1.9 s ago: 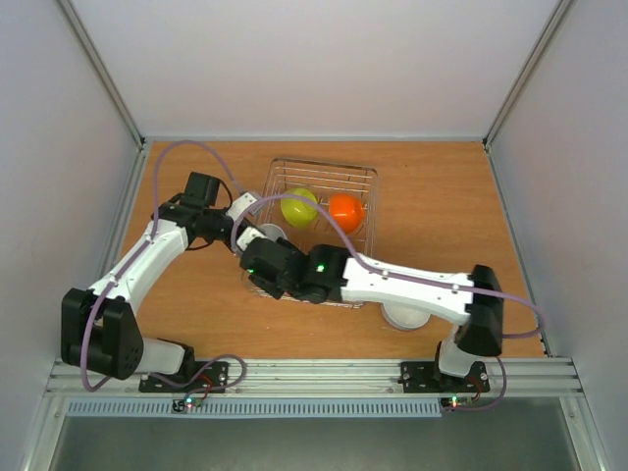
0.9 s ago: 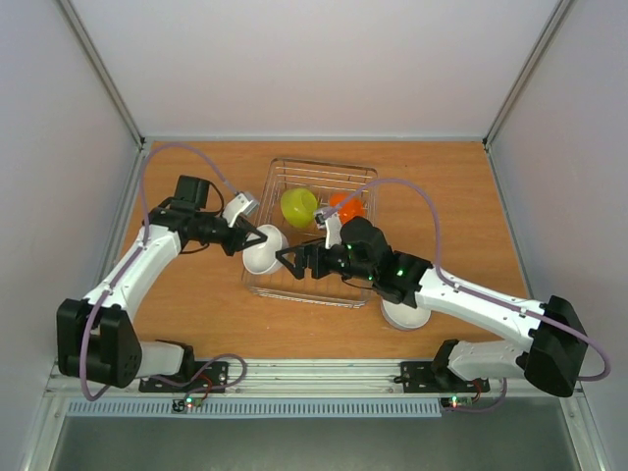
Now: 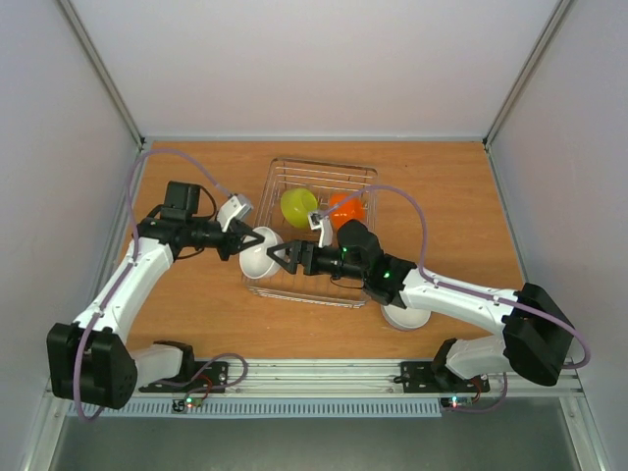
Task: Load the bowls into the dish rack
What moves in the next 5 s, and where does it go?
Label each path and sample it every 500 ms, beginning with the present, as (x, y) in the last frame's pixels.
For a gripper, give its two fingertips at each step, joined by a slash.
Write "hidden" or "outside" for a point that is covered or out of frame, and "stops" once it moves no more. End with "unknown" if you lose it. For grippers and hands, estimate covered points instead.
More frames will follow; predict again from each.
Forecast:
small white bowl: (261, 252) (258, 252) (259, 253) (260, 253) (260, 254) (261, 254) (263, 254) hidden hidden (336, 265) (338, 269)
robot's left gripper: (263, 235)/(264, 236) (259, 232)/(260, 233) (261, 233)/(261, 234) (265, 235)/(265, 237) (265, 236)/(265, 237) (264, 235)/(265, 236) (260, 226)/(266, 240) (252, 217)/(264, 236) stops
robot's right gripper: (265, 257)/(281, 241) (266, 254)/(272, 249) (274, 246)/(274, 246) (267, 256)/(284, 233) (264, 258)/(280, 236) (259, 262)/(267, 249) (266, 257)/(276, 246) (304, 239)/(324, 226) (322, 254)/(339, 238) (329, 271)/(341, 254) (319, 282)/(339, 254)

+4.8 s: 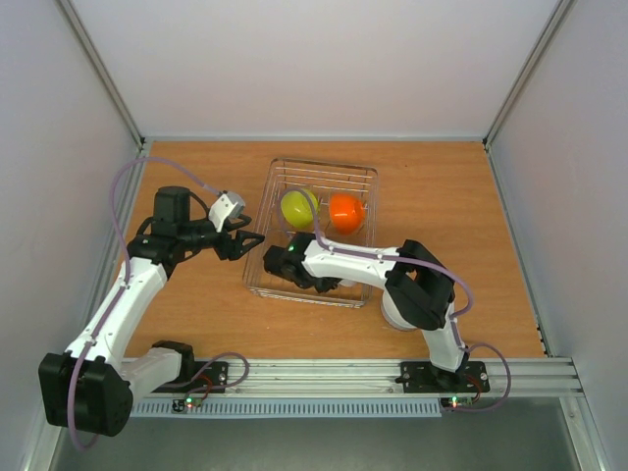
large white bowl: (405, 305) (405, 305) (405, 305) hidden hidden hidden (362, 276) (292, 272) (267, 270) stops
robot's left gripper: (252, 217)/(264, 236) (252, 217)/(264, 236) (253, 218)/(264, 236) (253, 218)/(265, 236) (254, 218)/(265, 237) (254, 218)/(265, 237) (256, 220)/(266, 237) (259, 223)/(268, 243) (262, 232)/(269, 252) (270, 247)/(270, 248) (270, 248)/(271, 249)
robot's right gripper: (328, 276)/(341, 257) (307, 281)/(331, 253) (339, 262)/(370, 245) (372, 291)/(384, 285) (364, 303)/(373, 299) (371, 302)/(372, 301) (316, 289)/(317, 289) (252, 295)/(252, 294) (233, 294)/(233, 293) (235, 294)/(235, 293) (237, 296)/(238, 284)

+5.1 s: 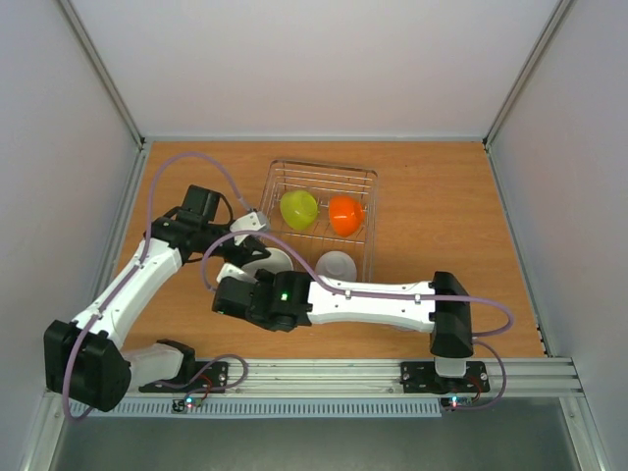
robot's left gripper: (270, 250)/(271, 251) (272, 251)/(273, 253) (270, 252)/(271, 253) (263, 240)/(263, 242) (261, 239)/(262, 241) (257, 239)/(259, 242) (243, 210)/(259, 230) (217, 196)/(240, 210) (197, 189)/(224, 199) stops
robot's right gripper: (241, 298)/(245, 278) (273, 294)/(297, 253) (293, 275)/(320, 253) (275, 273)/(290, 262) (265, 276)/(273, 267) (264, 277)/(271, 269) (265, 245)/(287, 227) (284, 256)/(302, 232) (282, 263)/(293, 239) (285, 270)/(292, 246) (276, 276)/(288, 242)

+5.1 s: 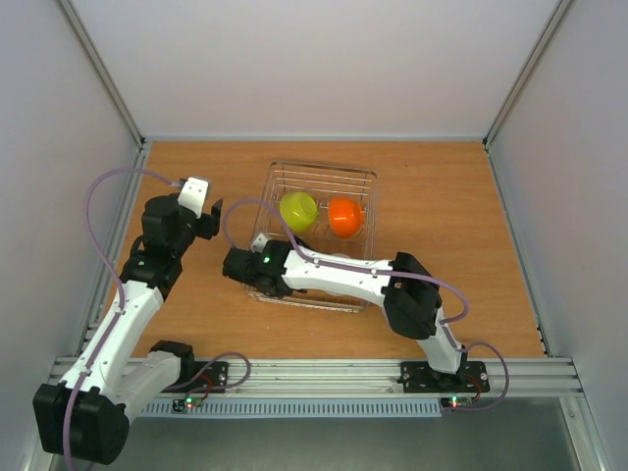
grey patterned bowl: (404, 308) (404, 308) (404, 308) (404, 308) (401, 307) (402, 307) (386, 254) (319, 245) (290, 247) (274, 256) (272, 265)
robot's left gripper: (193, 189)/(220, 198) (193, 189)/(220, 198) (198, 189)/(224, 199) (200, 190)/(227, 201) (201, 191)/(227, 201) (205, 191)/(231, 203) (234, 206)/(253, 223) (258, 226)/(267, 250) (261, 234)/(266, 251) (260, 238)/(260, 240) (264, 243)/(264, 244)
robot's right gripper: (274, 278)/(287, 244) (275, 276)/(296, 240) (371, 265)/(404, 253) (390, 304)/(418, 299) (400, 316)/(410, 316) (411, 306)/(412, 306) (400, 255)/(400, 255) (331, 234)/(332, 234) (288, 234)/(288, 233) (281, 239)/(282, 238) (268, 259)/(298, 228)

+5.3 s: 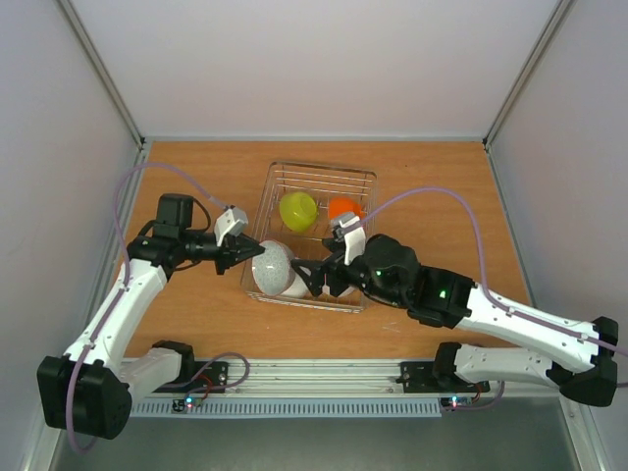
large white bowl: (287, 277) (287, 277) (287, 277) (287, 277) (288, 277) (288, 277) (288, 277) (288, 276) (285, 266) (282, 254) (282, 250)
grey patterned bowl: (273, 268) (272, 273) (272, 278) (277, 271) (311, 247) (322, 247) (333, 247) (339, 249) (329, 256) (326, 260) (319, 265)
robot's left gripper: (264, 246)/(265, 247) (265, 254)/(265, 255) (264, 254)/(264, 255) (263, 244)/(265, 256) (255, 226)/(265, 247) (280, 248)/(284, 259) (291, 282)/(291, 282) (299, 294)/(299, 294) (295, 277)/(295, 277) (289, 264)/(289, 264) (276, 239)/(276, 239)
robot's right gripper: (287, 268)/(313, 232) (275, 282)/(291, 252) (271, 289)/(279, 270) (275, 286)/(284, 267) (293, 262)/(311, 242) (314, 257)/(335, 238) (317, 263)/(337, 244) (316, 264)/(336, 245) (307, 272)/(325, 252) (305, 276)/(323, 255) (300, 288)/(316, 266)

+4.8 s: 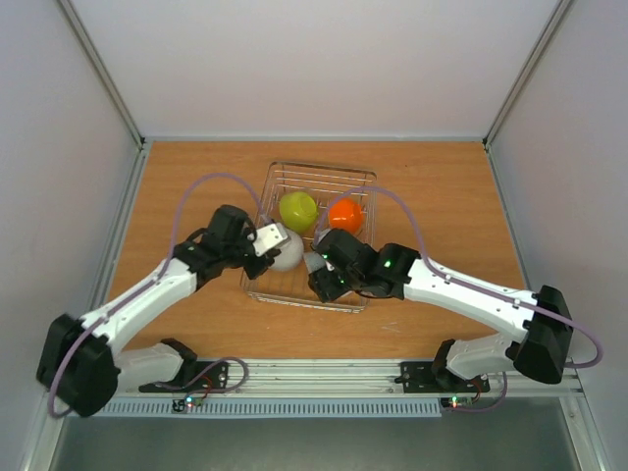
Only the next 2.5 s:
small white bowl: (337, 276) hidden (344, 264) stops
robot's left gripper: (282, 250)/(282, 250) (272, 235)/(272, 235) stops
robot's right gripper: (302, 283)/(318, 262) (298, 290)/(313, 268) (297, 289)/(308, 266) (296, 294)/(312, 261) (289, 301)/(305, 266) (277, 308)/(293, 272)

